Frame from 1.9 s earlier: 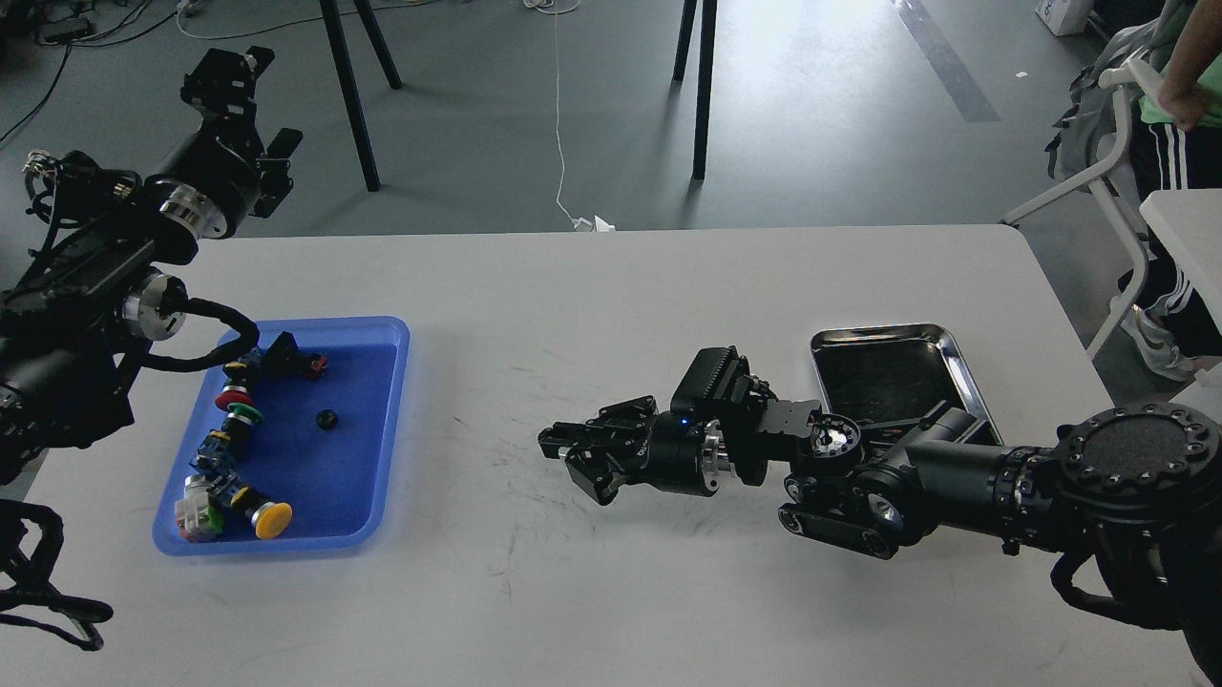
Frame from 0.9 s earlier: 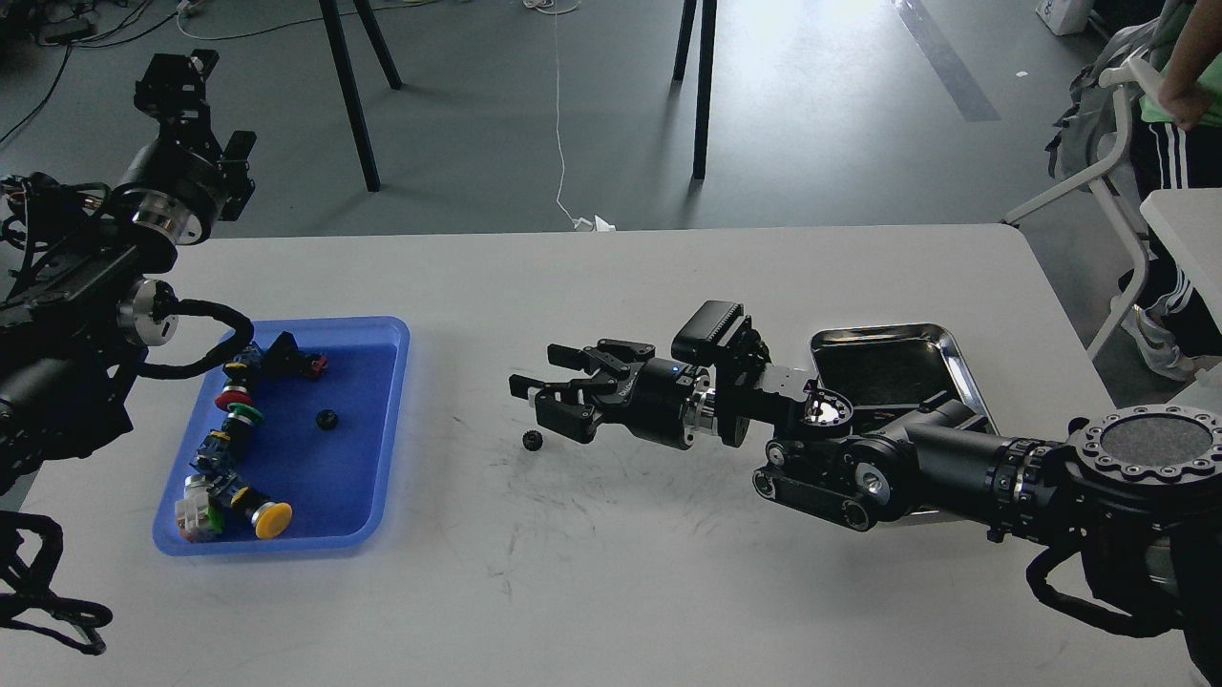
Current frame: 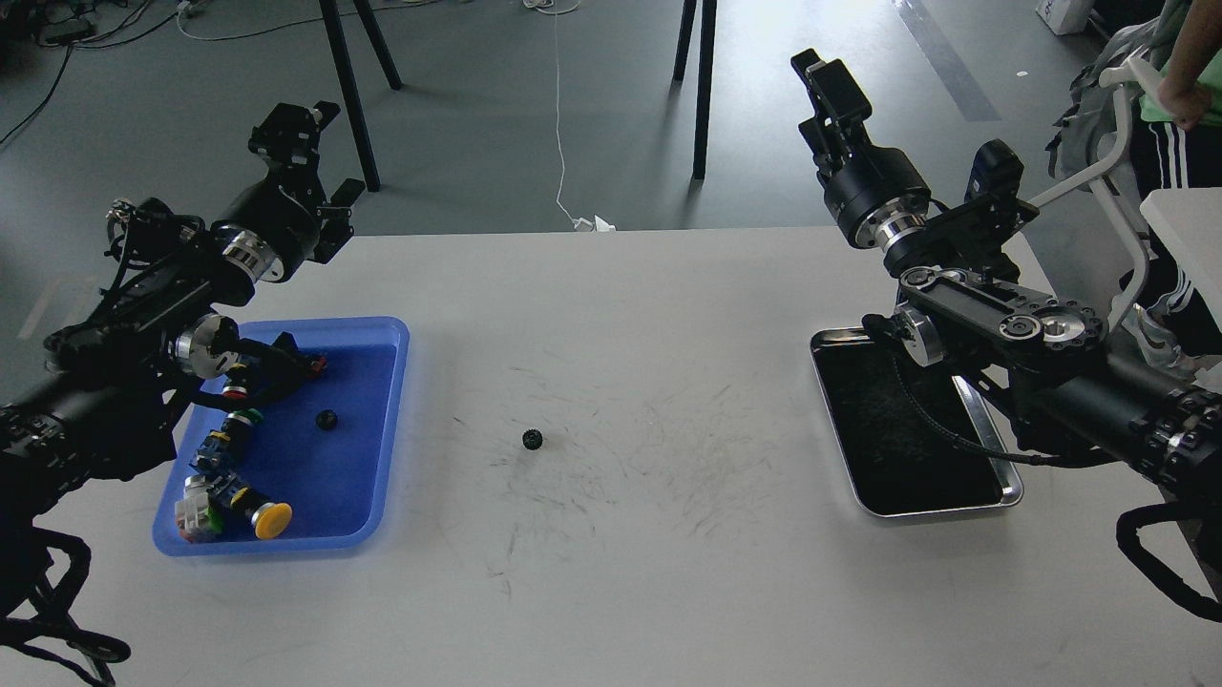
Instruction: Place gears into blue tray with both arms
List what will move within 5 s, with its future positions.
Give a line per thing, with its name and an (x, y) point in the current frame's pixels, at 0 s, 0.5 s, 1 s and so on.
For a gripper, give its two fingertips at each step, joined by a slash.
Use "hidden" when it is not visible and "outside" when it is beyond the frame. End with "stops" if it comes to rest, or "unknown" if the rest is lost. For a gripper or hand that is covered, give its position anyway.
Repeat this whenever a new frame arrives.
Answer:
robot's left gripper: (321, 103)/(350, 174) (322, 106)/(348, 176) (369, 116)/(370, 184) (493, 256)/(457, 287) (514, 372)/(468, 350) (517, 422)/(481, 368) (559, 456)/(534, 391) (536, 462)/(518, 397) (547, 449)/(520, 386) (529, 416)/(499, 357) (552, 424)/(521, 364)
robot's right gripper: (791, 65)/(799, 124) (856, 53)/(847, 120) (892, 63)/(877, 129) (907, 67)/(889, 134) (932, 76)/(910, 143) (939, 76)/(917, 143) (977, 74)/(948, 142) (975, 81)/(946, 148) (970, 86)/(942, 153) (967, 88)/(940, 154) (962, 96)/(936, 162)

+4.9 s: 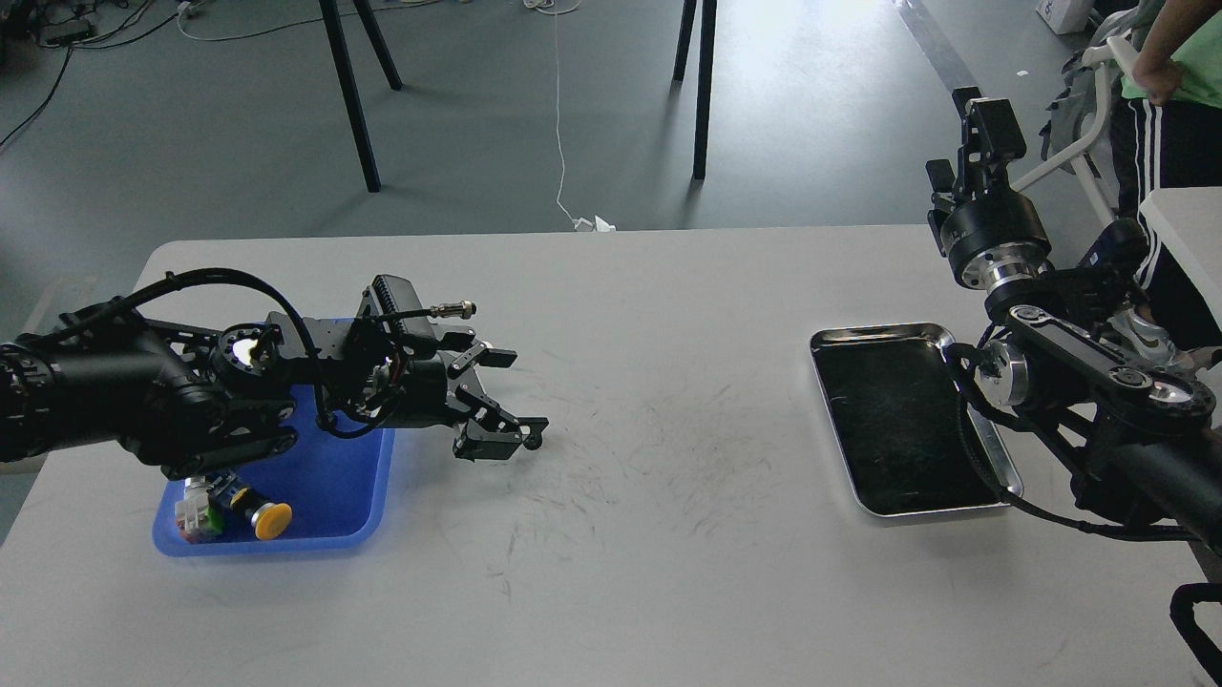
robot's left gripper: (546, 425)/(515, 366) (541, 425)/(508, 368) (530, 439)/(499, 380) (542, 461)/(510, 404) (545, 451)/(513, 398) (556, 453)/(528, 408) (549, 447)/(526, 410) (545, 458)/(524, 425) (544, 454)/(529, 428) (542, 450)/(530, 430) (538, 444)/(531, 433)

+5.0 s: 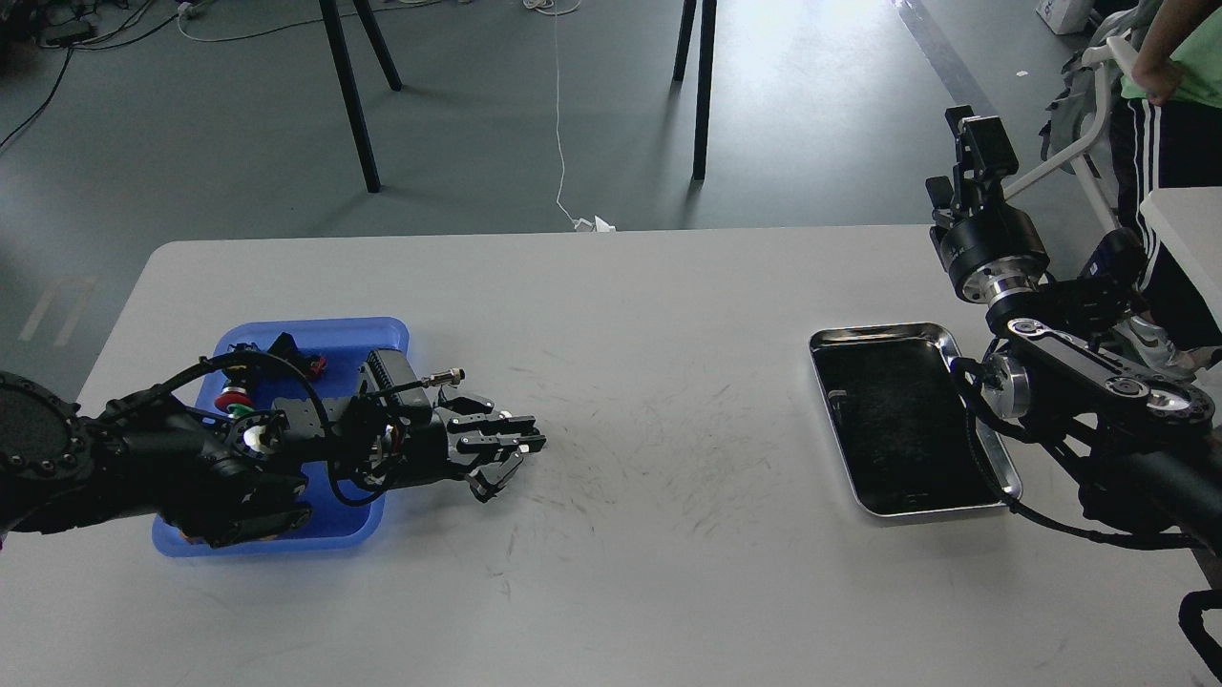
small black gear: (533, 439) (463, 413) (353, 411) (313, 457) (315, 466) stops
robot's left gripper: (537, 444)/(531, 433) (487, 417)/(481, 408) (354, 412)/(346, 402) (322, 458)/(312, 447) (323, 461)/(301, 437) (321, 321)/(281, 304) (294, 109)/(260, 149) (320, 101)/(290, 150) (340, 91)/(325, 153) (369, 46)/(377, 122) outside/(383, 46)
robot's right gripper: (956, 112)/(936, 176) (955, 114)/(935, 177) (948, 113)/(928, 177) (949, 109)/(929, 173) (949, 110)/(929, 174) (944, 94)/(923, 160) (880, 80)/(859, 147) (863, 74)/(841, 141) (895, 44)/(858, 119) (917, 47)/(860, 123) (913, 54)/(853, 129)

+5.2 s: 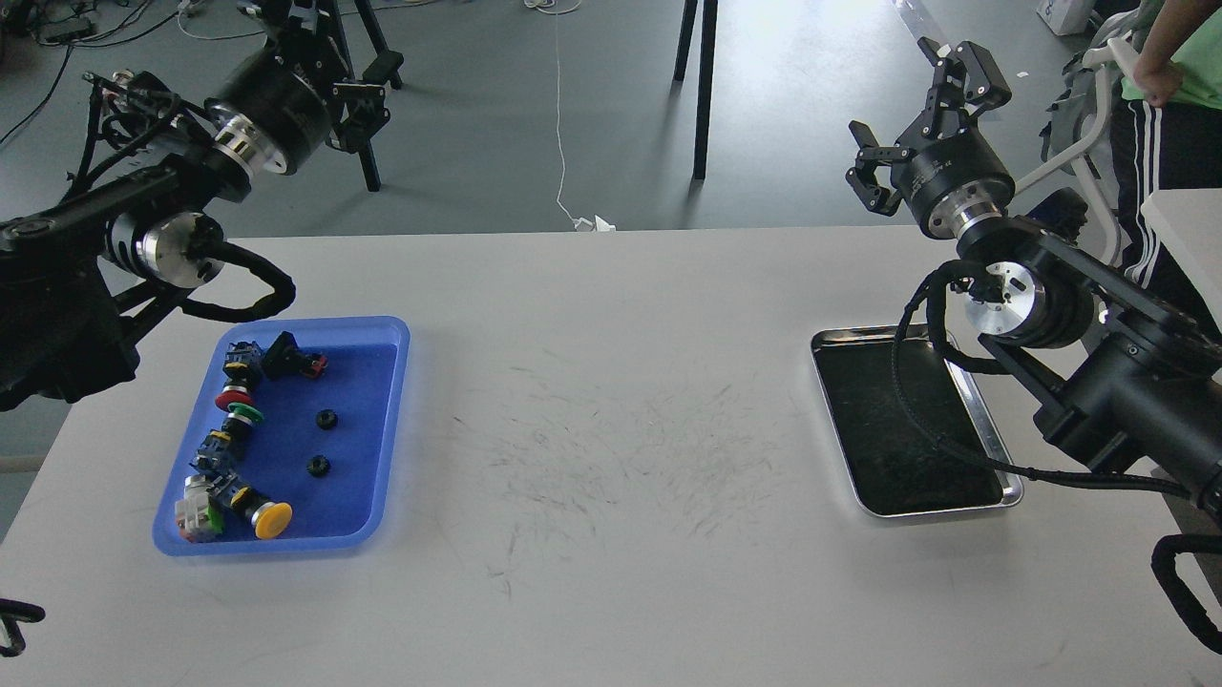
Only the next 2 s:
robot's left gripper: outside/(388, 50) (397, 13)/(441, 96) (406, 44)/(442, 124) (344, 64)/(383, 141) (309, 95)/(348, 170)

